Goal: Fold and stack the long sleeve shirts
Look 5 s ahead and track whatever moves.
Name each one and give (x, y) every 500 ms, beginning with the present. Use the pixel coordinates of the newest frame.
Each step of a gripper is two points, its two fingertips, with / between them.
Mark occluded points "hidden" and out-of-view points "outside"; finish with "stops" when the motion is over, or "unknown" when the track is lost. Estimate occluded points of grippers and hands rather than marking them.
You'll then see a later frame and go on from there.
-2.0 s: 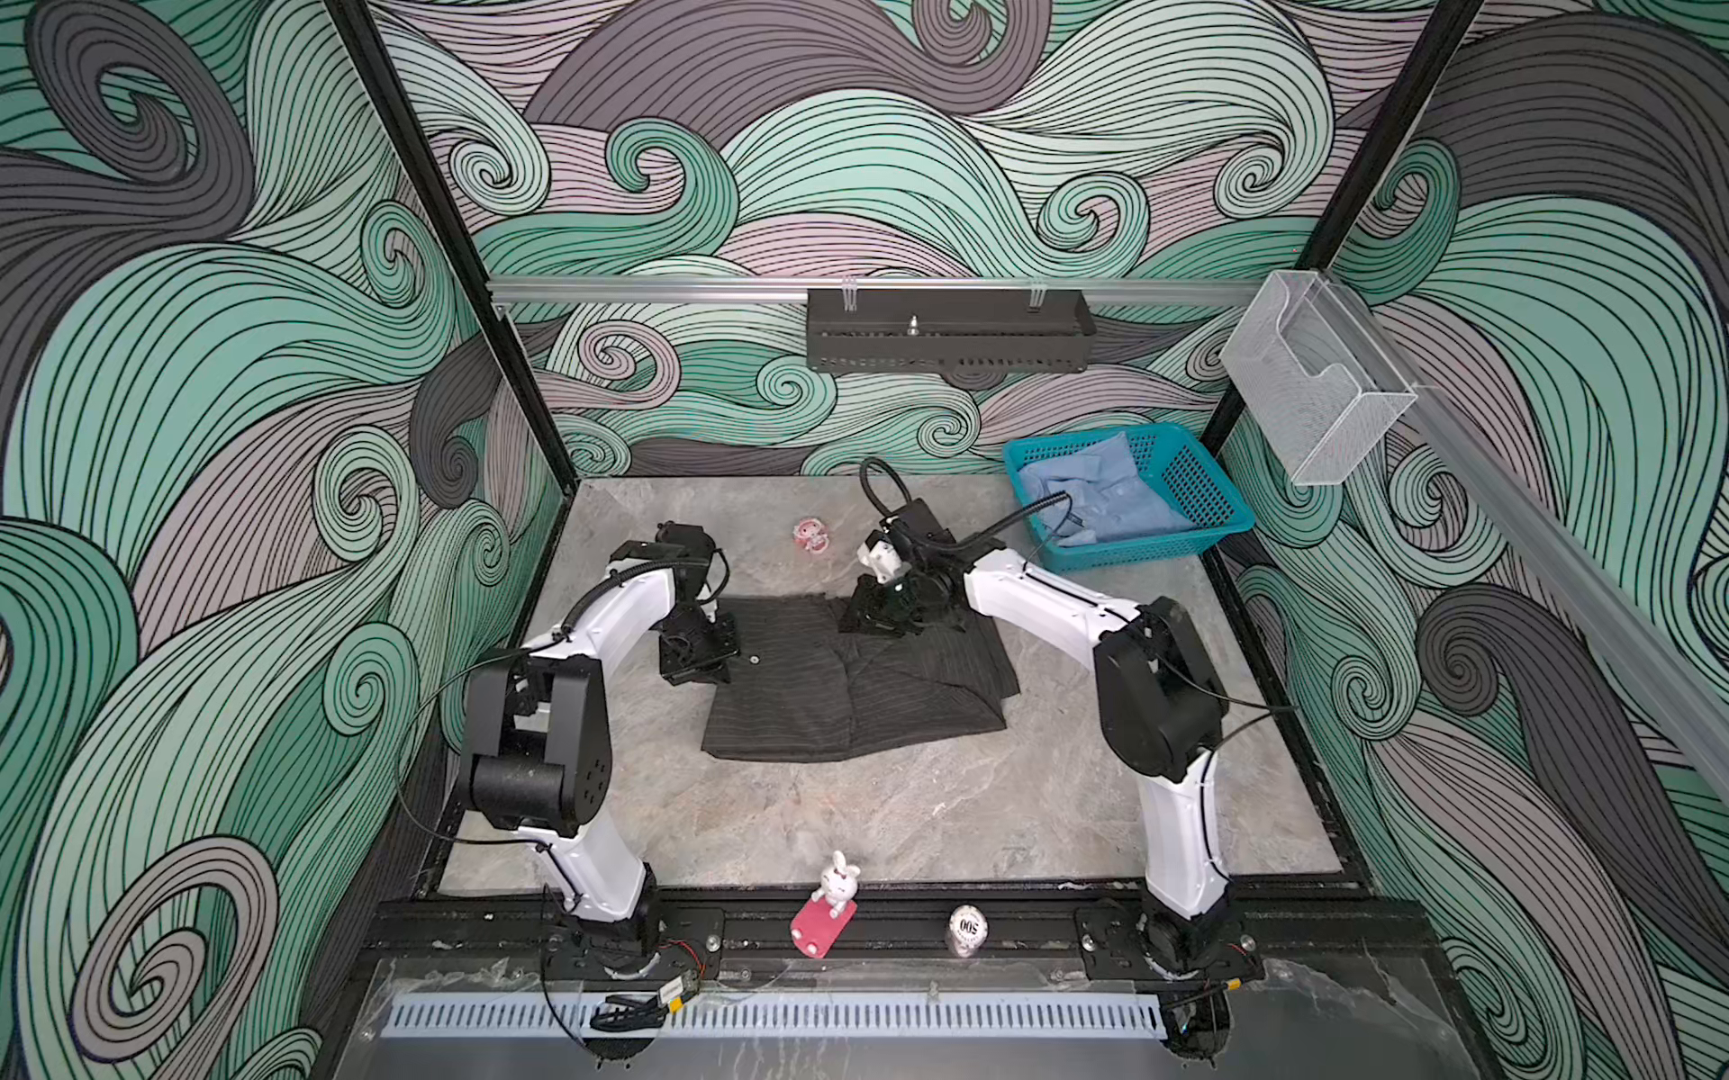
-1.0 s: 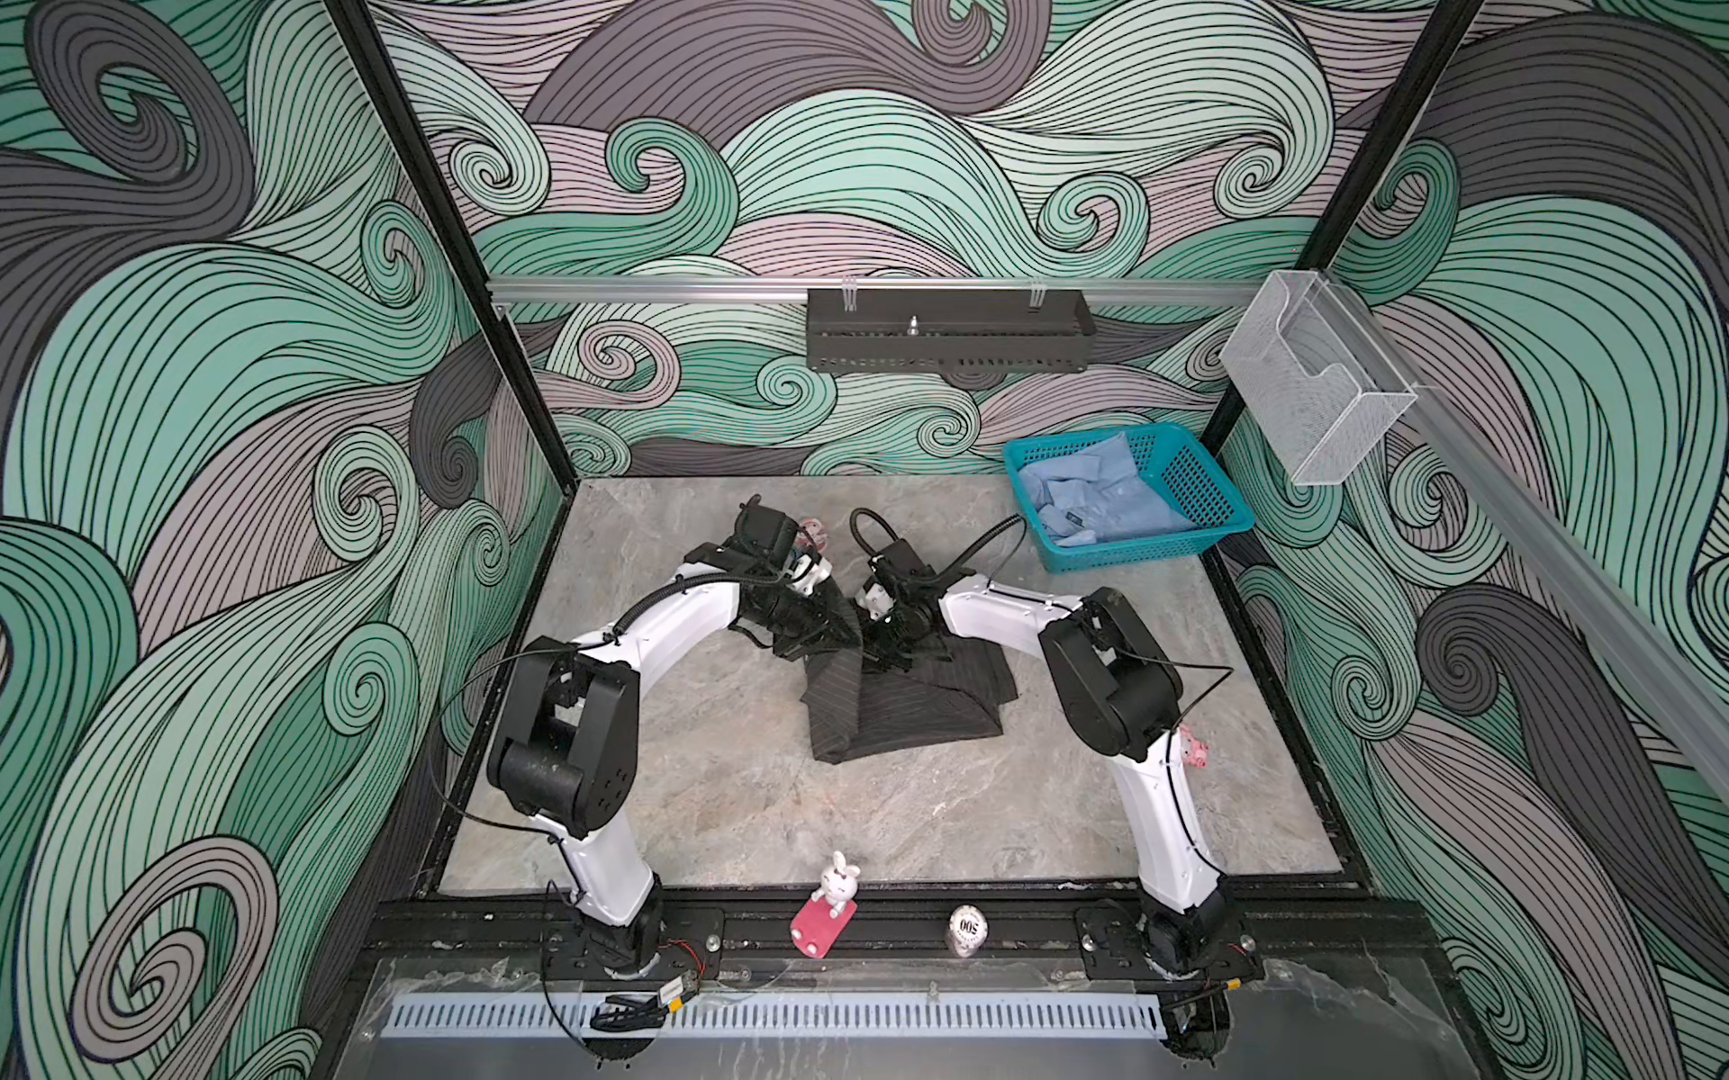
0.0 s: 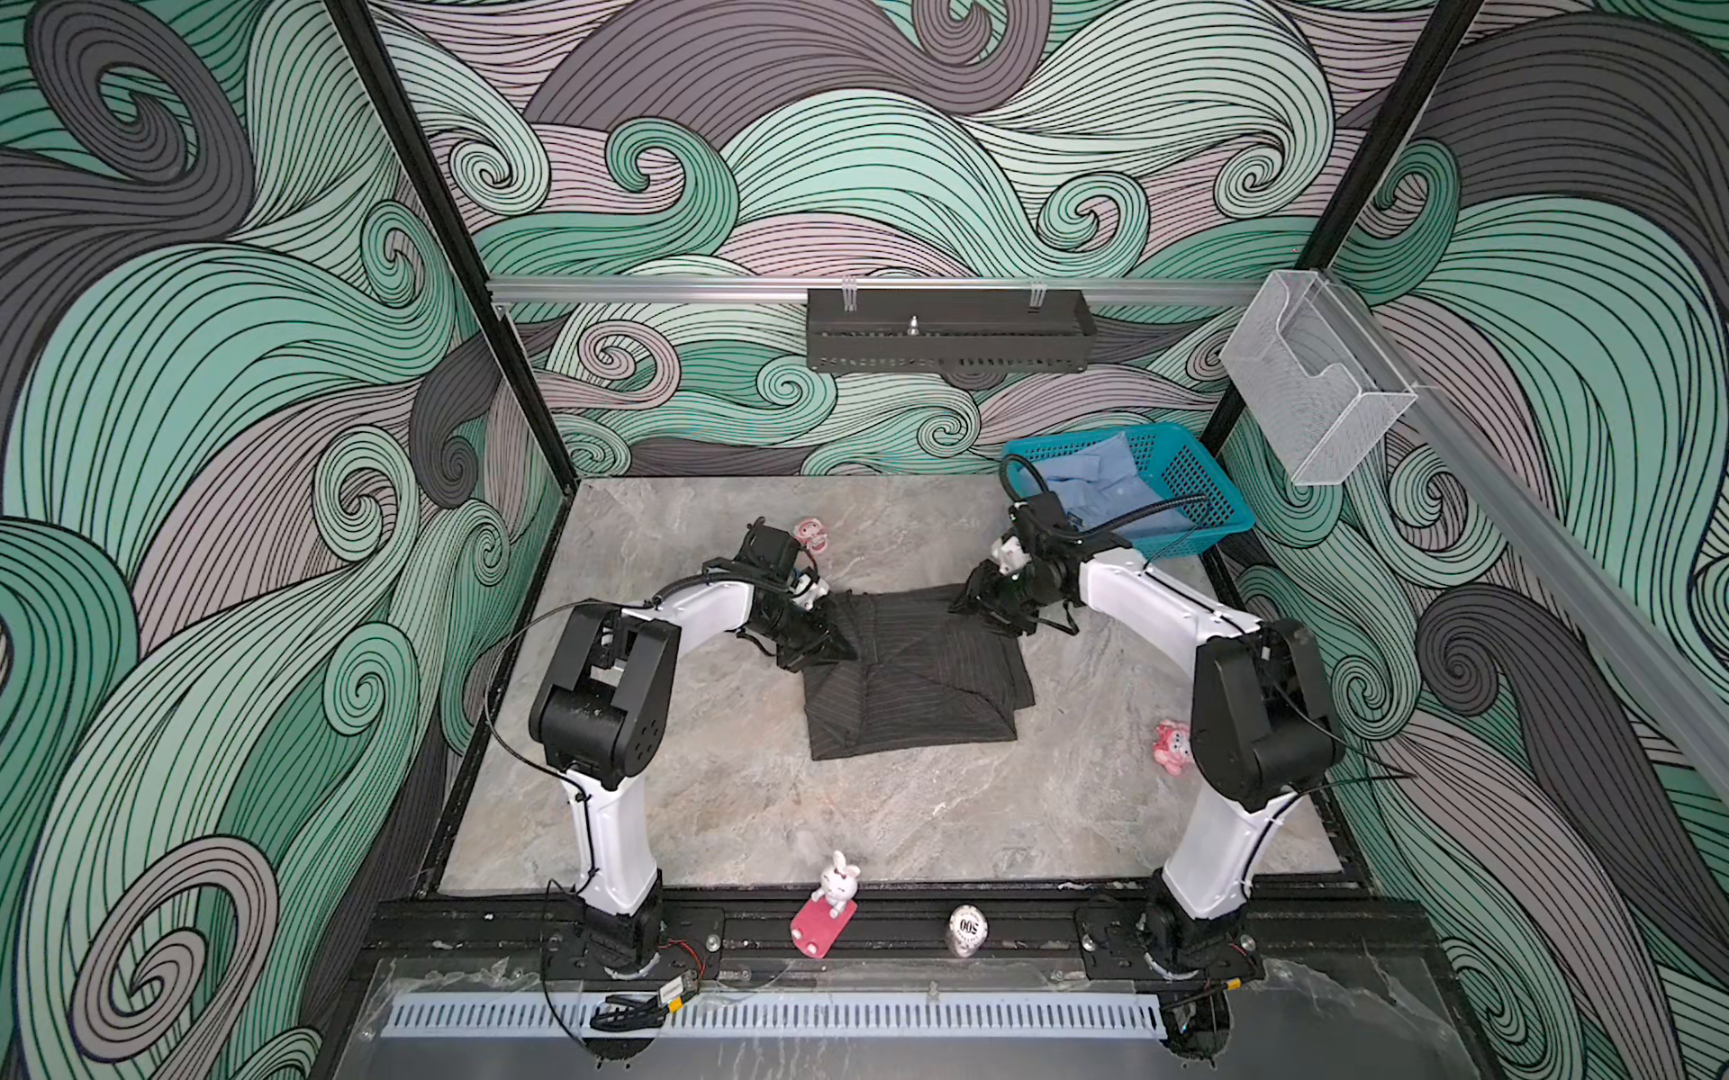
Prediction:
dark pinstriped long sleeve shirt: (916, 672) (920, 670) (930, 670) (941, 672) (943, 672) (943, 672) (951, 670) (948, 667) (923, 682) (884, 690) (875, 691)
left gripper: (838, 661)/(851, 651) (851, 653)/(865, 645) (903, 649)/(919, 641) (952, 648)/(968, 640) (979, 661)/(993, 651) (983, 661)/(997, 651) (967, 618)/(994, 610) (908, 659)/(929, 651) (876, 678)/(897, 668) (829, 649)/(853, 638) (806, 657)/(830, 644)
right gripper: (951, 607)/(973, 621) (1007, 650)/(1026, 663) (1003, 660)/(1022, 671) (1002, 664)/(1021, 674) (1005, 666)/(1021, 677) (1008, 667)/(1024, 678) (1021, 621)/(1046, 637) (983, 634)/(1002, 645) (954, 639)/(972, 647) (909, 631)/(930, 642) (913, 666)/(934, 674)

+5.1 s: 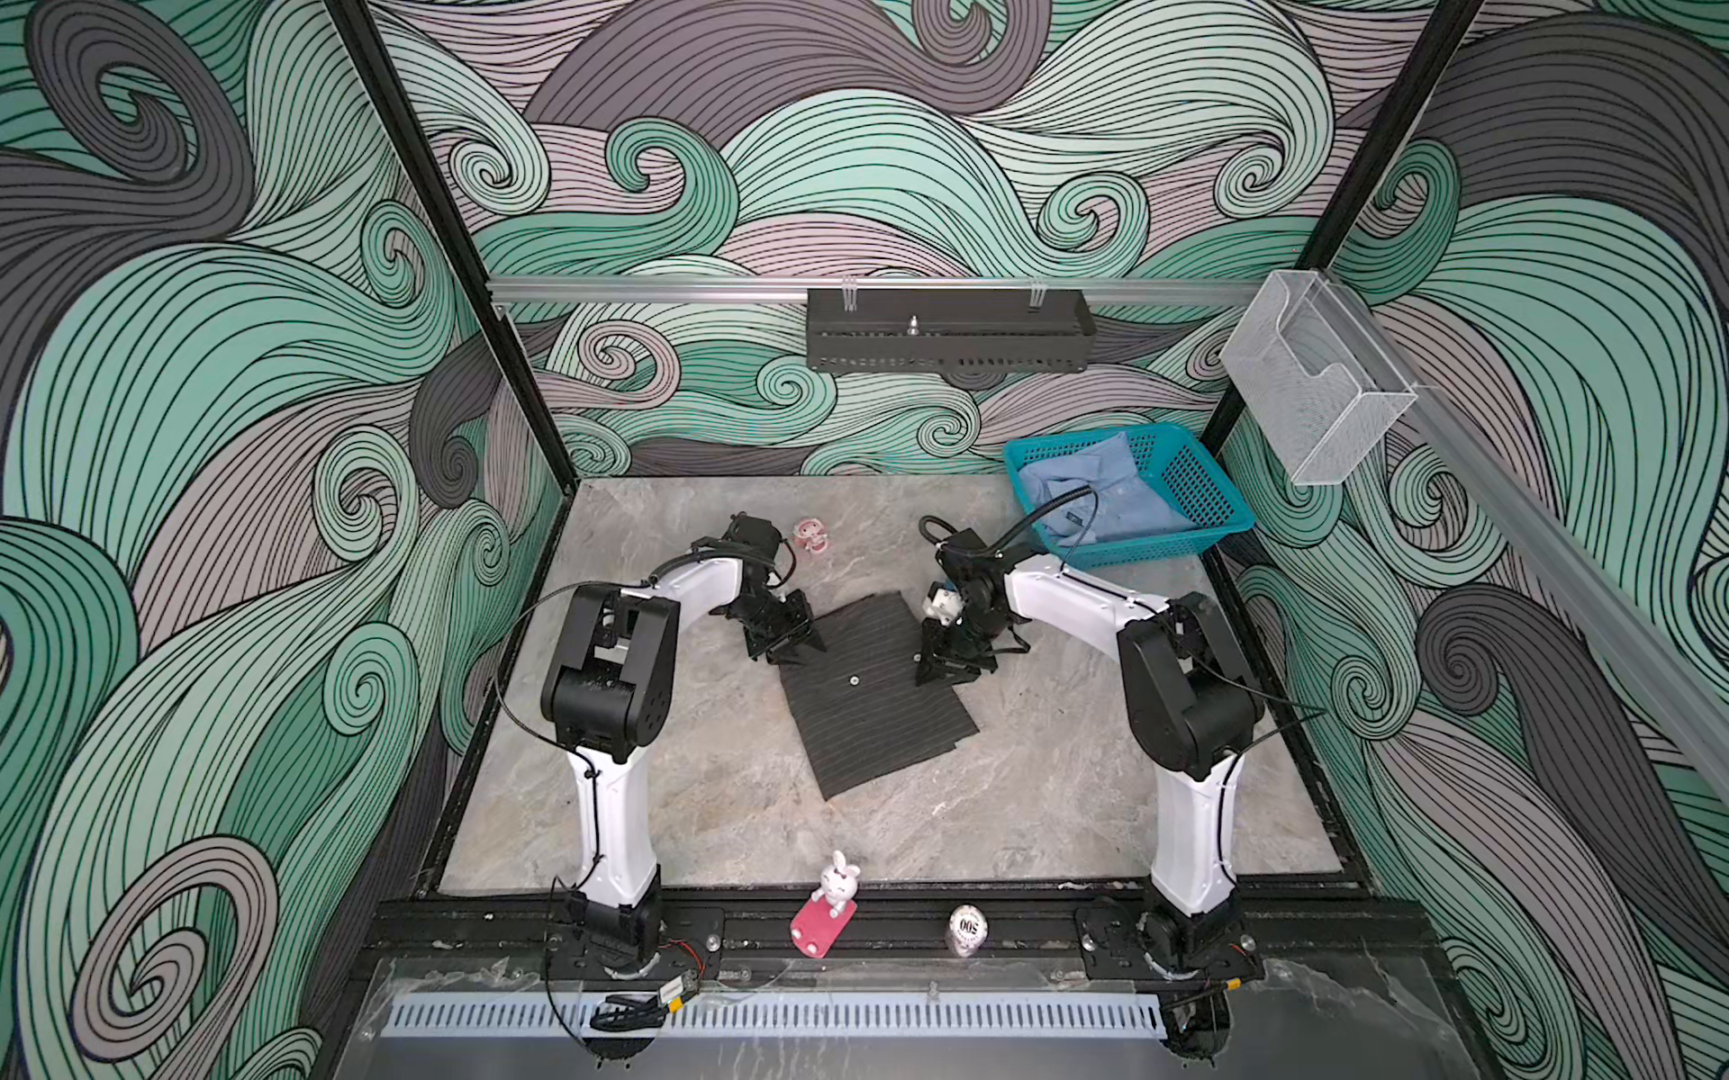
dark pinstriped long sleeve shirt: (875, 691) (851, 670) (843, 670) (843, 670) (843, 670) (836, 664) (822, 655) (870, 694) (937, 683) (914, 674) (887, 674)
left gripper: (802, 661)/(827, 648) (781, 643)/(805, 629) (762, 645)/(792, 629) (881, 702)/(908, 686) (894, 746)/(914, 732) (888, 737)/(905, 727) (877, 718)/(895, 709) (916, 724)/(935, 713) (923, 683)/(939, 672) (868, 677)/(884, 666) (841, 690)/(856, 679)
right gripper: (916, 675)/(937, 683) (894, 664)/(916, 672) (881, 637)/(905, 648) (994, 599)/(1016, 616) (1031, 613)/(1054, 633) (1046, 617)/(1070, 639) (1047, 612)/(1072, 636) (1056, 607)/(1081, 632) (1063, 605)/(1085, 630) (1051, 618)/(1075, 640) (998, 655)/(1020, 674)

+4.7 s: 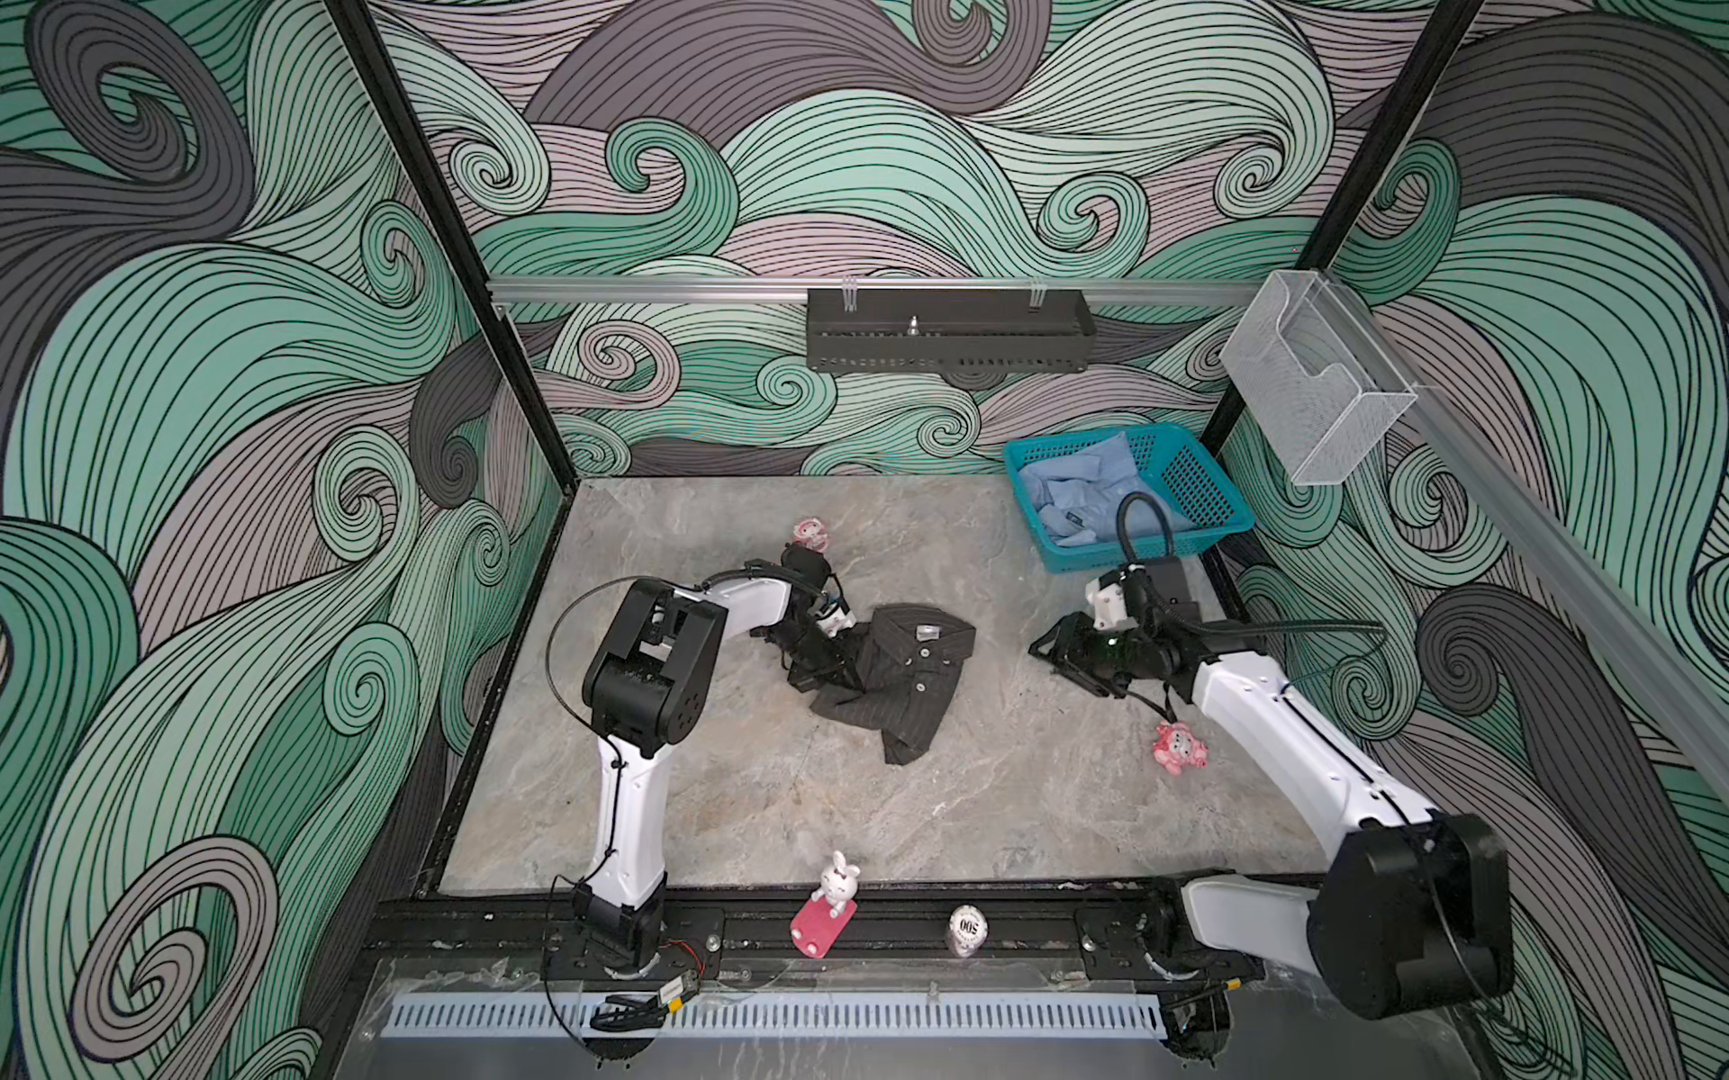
dark pinstriped long sleeve shirt: (891, 675) (885, 674) (878, 672) (878, 683) (883, 694) (883, 694) (876, 694) (867, 694) (867, 694) (846, 686) (779, 653)
left gripper: (846, 688)/(862, 678) (838, 691)/(852, 680) (829, 694)/(843, 683) (816, 700)/(832, 691) (806, 687)/(826, 677) (803, 681)/(822, 672) (788, 687)/(806, 678) (775, 686)/(796, 676) (800, 672)/(829, 670) (842, 710)/(874, 714) (776, 674)/(806, 676)
right gripper: (1029, 648)/(1054, 670) (978, 660)/(998, 678) (927, 672)/(943, 686) (934, 652)/(950, 666) (959, 654)/(977, 668) (949, 658)/(968, 670) (938, 653)/(957, 664) (938, 638)/(957, 649) (967, 613)/(989, 629) (1000, 613)/(1021, 632) (999, 613)/(1021, 632)

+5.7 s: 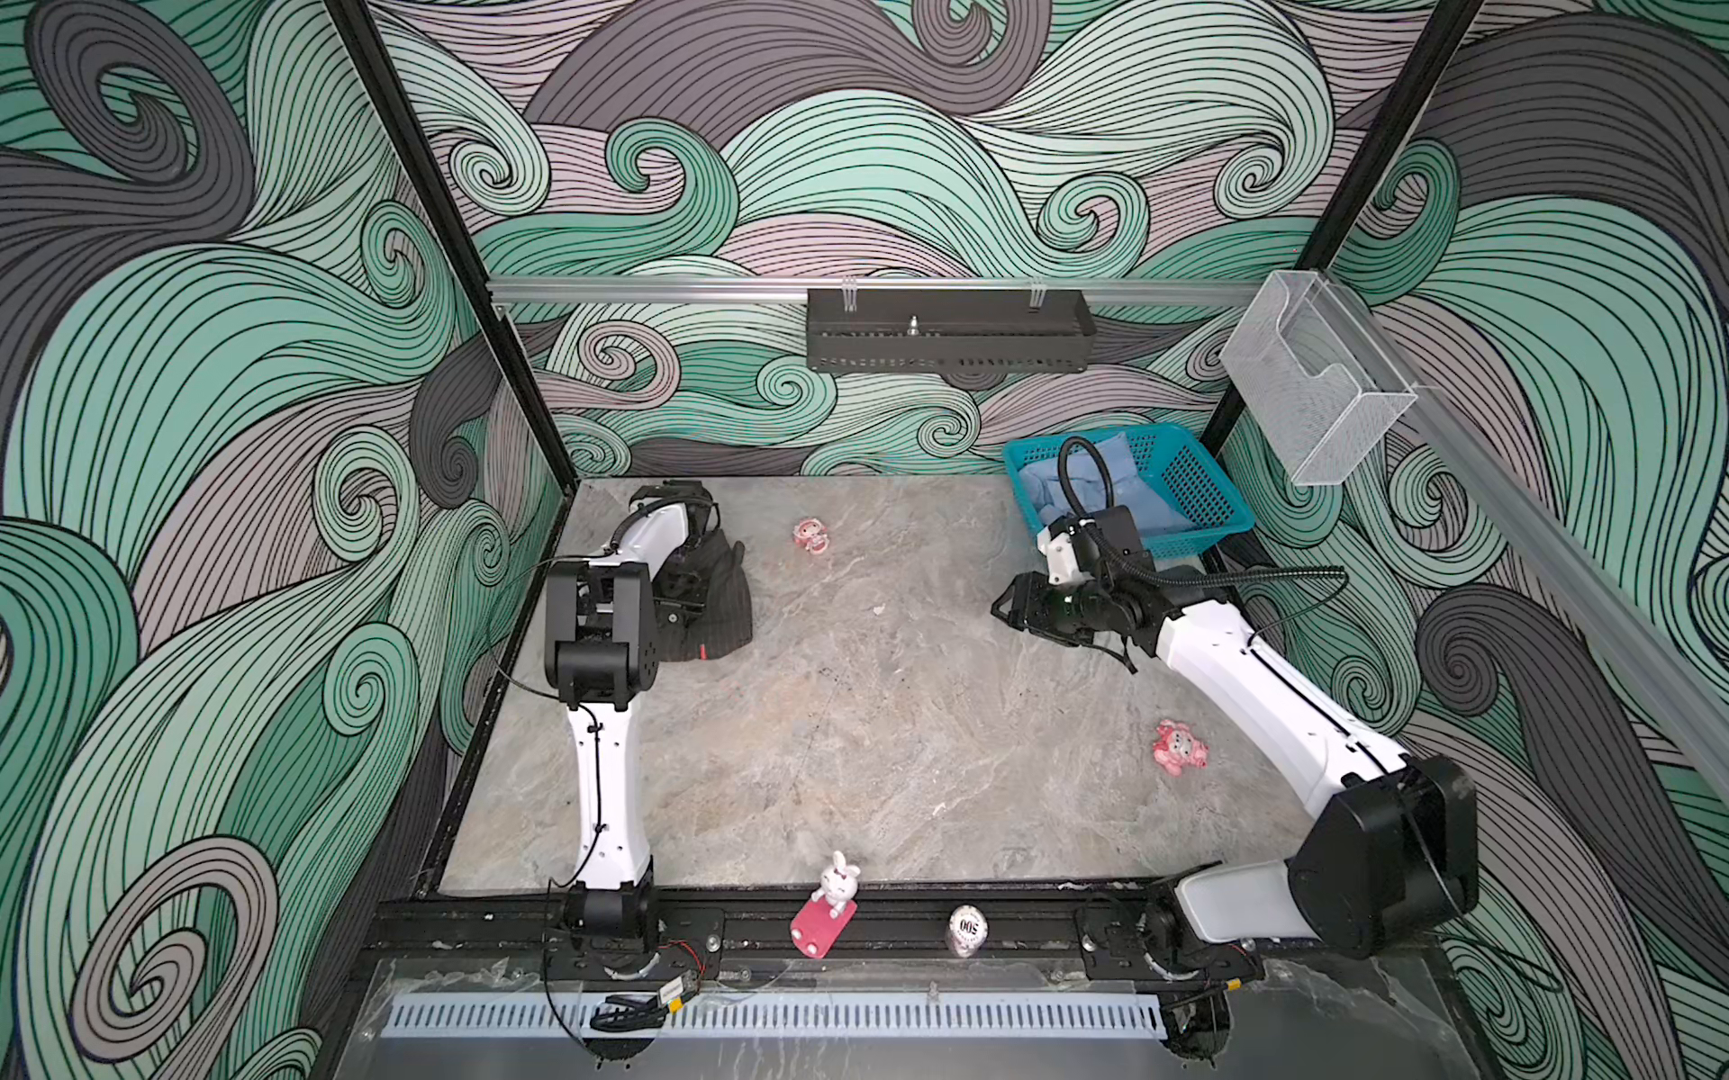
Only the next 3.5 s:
dark pinstriped long sleeve shirt: (675, 597) (664, 558) (657, 535) stops
left gripper: (678, 616)/(700, 610) (666, 573)/(688, 568) (638, 534)/(661, 526) (633, 613)/(662, 606) (640, 677)/(672, 671) (650, 668)/(683, 664) (658, 658)/(691, 655) (662, 653)/(694, 651)
right gripper: (991, 607)/(1013, 626) (988, 602)/(1011, 623) (1017, 594)/(1034, 626) (1064, 625)/(1075, 663) (1082, 650)/(1091, 686) (1071, 634)/(1082, 670) stops

